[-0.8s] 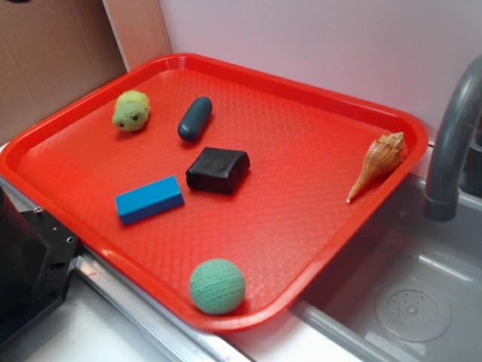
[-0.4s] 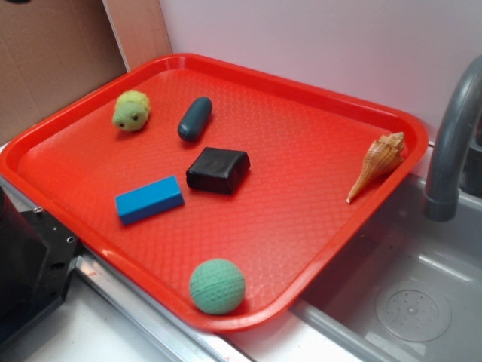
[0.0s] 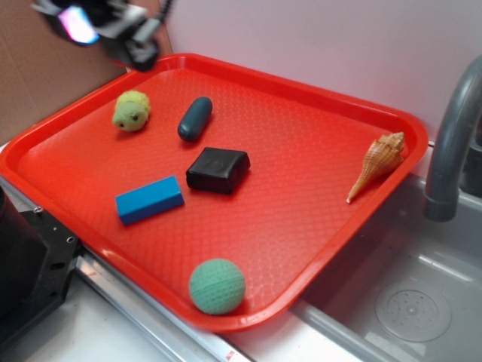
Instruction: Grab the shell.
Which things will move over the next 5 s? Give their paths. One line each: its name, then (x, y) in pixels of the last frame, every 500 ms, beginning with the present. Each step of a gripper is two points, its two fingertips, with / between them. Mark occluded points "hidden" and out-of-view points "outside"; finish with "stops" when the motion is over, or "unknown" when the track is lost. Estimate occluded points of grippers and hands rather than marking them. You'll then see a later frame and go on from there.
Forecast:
orange spiral seashell: (380, 161) (380, 161) (380, 161) (380, 161) (380, 161) (380, 161) (380, 161) (372, 157) (355, 156) (294, 124) (204, 66)
robot's right gripper: (96, 42)/(142, 60) (178, 72)/(220, 93) (200, 77)/(240, 99) (295, 98)/(325, 125) (356, 109)/(379, 139) (373, 121)/(402, 149) (372, 136)/(406, 163) (373, 146)/(409, 172) (363, 150)/(394, 169) (303, 132)/(341, 154) (183, 62)/(228, 69)

